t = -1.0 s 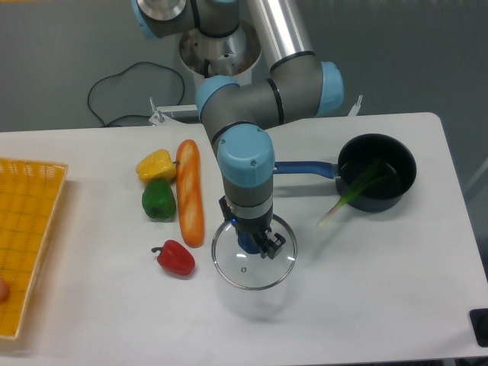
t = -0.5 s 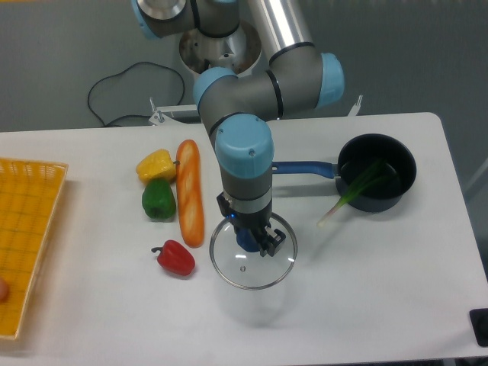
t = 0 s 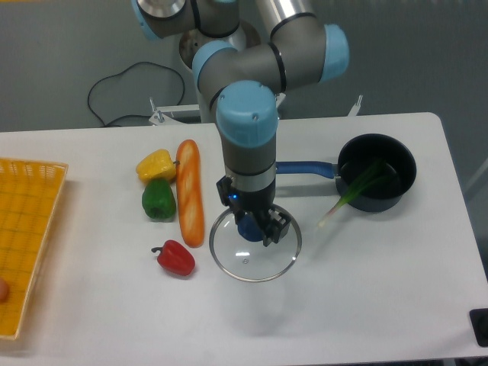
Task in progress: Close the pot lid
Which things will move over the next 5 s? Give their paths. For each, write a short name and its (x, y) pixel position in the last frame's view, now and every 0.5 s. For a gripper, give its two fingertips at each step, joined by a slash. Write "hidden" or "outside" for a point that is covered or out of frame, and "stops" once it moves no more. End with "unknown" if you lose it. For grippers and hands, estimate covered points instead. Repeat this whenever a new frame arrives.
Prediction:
glass pot lid with blue knob: (255, 242) (285, 233) (332, 204) (362, 181) (374, 172) (380, 165) stops
gripper: (261, 239)/(244, 226) (292, 231)/(274, 219) (343, 202)/(324, 190) (375, 179)/(357, 168) (386, 169)/(368, 159) (396, 160)/(379, 151) (393, 165)/(376, 156) stops

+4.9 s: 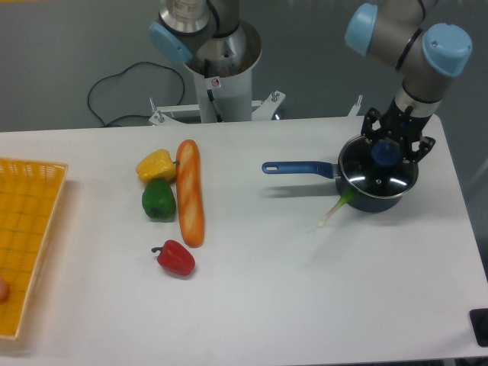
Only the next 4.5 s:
gripper: (391, 163)/(374, 154) (392, 162)/(375, 153) (392, 162)/(374, 153) (392, 163)/(372, 152) (398, 165)/(368, 148) (403, 164)/(367, 145) (405, 156)/(368, 136) (409, 135)/(369, 117) (435, 120)/(392, 103) unknown

